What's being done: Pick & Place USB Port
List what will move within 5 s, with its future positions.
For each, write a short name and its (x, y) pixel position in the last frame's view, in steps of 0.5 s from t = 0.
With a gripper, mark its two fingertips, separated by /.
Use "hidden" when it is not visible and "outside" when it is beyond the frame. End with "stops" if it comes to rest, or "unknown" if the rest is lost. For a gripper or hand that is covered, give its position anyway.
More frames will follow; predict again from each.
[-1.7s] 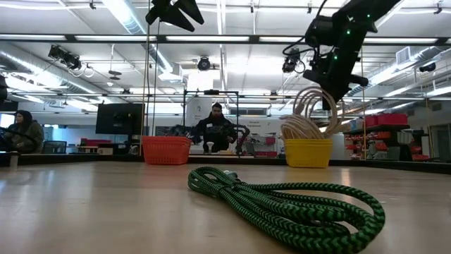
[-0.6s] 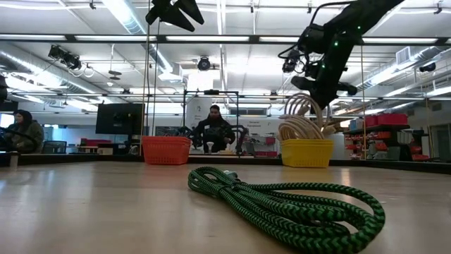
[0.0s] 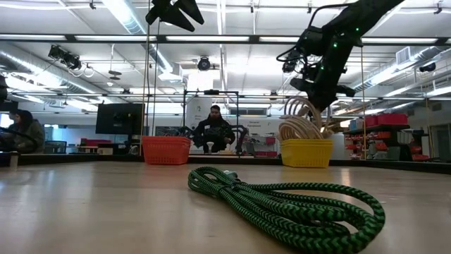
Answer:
robot's left gripper: (194, 31)/(202, 24) (194, 31)/(202, 24) (194, 31)/(202, 24) (194, 31)/(202, 24) (193, 31)/(202, 24) (193, 31)/(202, 24) (193, 31)/(202, 25) (192, 33)/(201, 27) (191, 34)/(200, 28) (196, 32)/(204, 24) (208, 52)/(217, 45)
robot's right gripper: (310, 116)/(313, 116) (306, 115)/(312, 116) (304, 114)/(310, 115) (299, 107)/(308, 109) (293, 102)/(301, 104) (289, 100)/(297, 102) (285, 97)/(293, 99) (283, 93)/(291, 95) (263, 44)/(267, 54) (300, 67)/(303, 77) (380, 85)/(367, 105)

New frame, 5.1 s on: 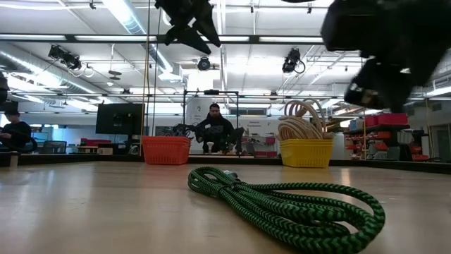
beige coiled cable: hidden hidden hidden (443, 198) (443, 198) (443, 198) (440, 200) (424, 204) (384, 187) (327, 141) (293, 71)
robot's left gripper: (210, 53)/(219, 46) (213, 51)/(220, 44) (218, 46)/(225, 38) stops
robot's right gripper: (414, 87)/(394, 110) outside outside outside outside outside outside outside (439, 187)/(439, 187) (350, 141)/(350, 141) (316, 73)/(316, 73)

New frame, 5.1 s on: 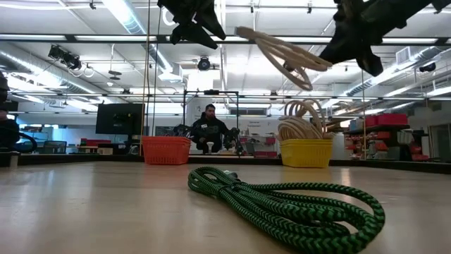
beige coiled cable: (305, 122) (305, 122) (305, 122) (305, 122) (304, 123) (301, 126) (301, 126) (299, 127) stops
beige coiled cable: (288, 56) (294, 51) (302, 58) (300, 80) (294, 97) (295, 106) (298, 110) (297, 118) (298, 121) (295, 122) (301, 120)
robot's right gripper: (316, 66)/(316, 66) (319, 54)/(319, 54) (323, 61)/(323, 61) (321, 82)/(321, 82) (315, 103)/(315, 103) (316, 111)/(316, 111) (321, 115)/(321, 115) (316, 128)/(316, 128) (317, 136)/(317, 136) (313, 135)/(313, 136) (312, 136)/(316, 139)

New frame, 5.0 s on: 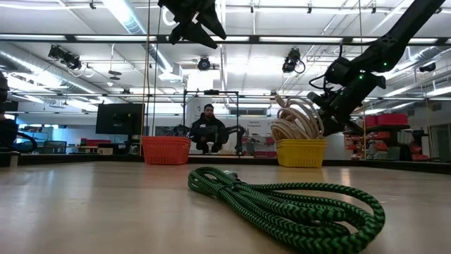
green braided cable: (289, 210) (289, 210) (289, 210) (289, 210) (289, 210) (289, 210) (289, 210) (289, 210) (289, 210) (289, 210) (298, 195)
robot's left gripper: (216, 48)/(224, 39) (216, 47)/(225, 39) (216, 47)/(225, 39) (216, 47)/(225, 39) (216, 48)/(224, 40) (218, 48)/(225, 38) (205, 53)/(210, 43) (190, 109)/(182, 100) (204, 107)/(177, 97) (211, 157)/(180, 154) (215, 190)/(204, 191)
robot's right gripper: (312, 136)/(316, 139) (309, 133)/(317, 139) (305, 128)/(313, 135) (306, 121)/(313, 128) (312, 69)/(315, 77) outside/(315, 5) outside/(279, 11) outside/(273, 1) outside/(274, 8) outside/(273, 6) outside/(274, 11)

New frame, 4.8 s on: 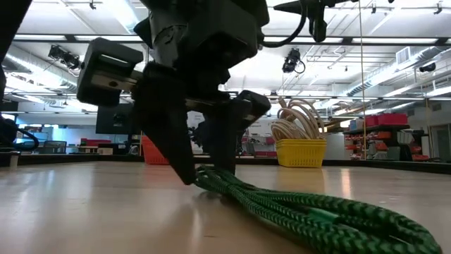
green braided cable: (319, 216) (266, 164) (214, 113) (192, 122) (173, 130) (173, 133) (172, 135) stops
robot's left gripper: (226, 181)/(191, 181) (197, 188)/(196, 188) (185, 109)/(185, 109) (174, 94)/(174, 94) (158, 119)/(159, 119) (158, 121)/(158, 120) (163, 131)/(164, 131) (160, 133)/(167, 131) (182, 99)/(189, 94) (167, 34)/(168, 24) (103, 12)/outside
robot's right gripper: outside/(274, 8) (273, 3)/(274, 14) (273, 12)/(274, 22) (273, 9)/(274, 19) (273, 7)/(274, 18) (273, 7)/(274, 17) (273, 7)/(274, 17) (273, 7)/(274, 17) (273, 2)/(274, 12) outside outside/(310, 11)

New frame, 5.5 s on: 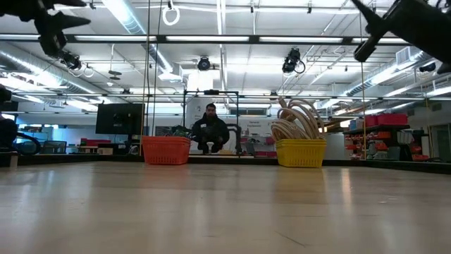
robot's left gripper: (91, 24)/(87, 9) (110, 60)/(107, 47) (108, 53)/(101, 39) (113, 31)/(103, 16) (109, 64)/(100, 50) stops
robot's right gripper: outside (348, 2)/(340, 15) (355, 36)/(347, 49) (361, 12)/(350, 25) (359, 47)/(350, 60) (371, 27)/(360, 40) outside outside stops

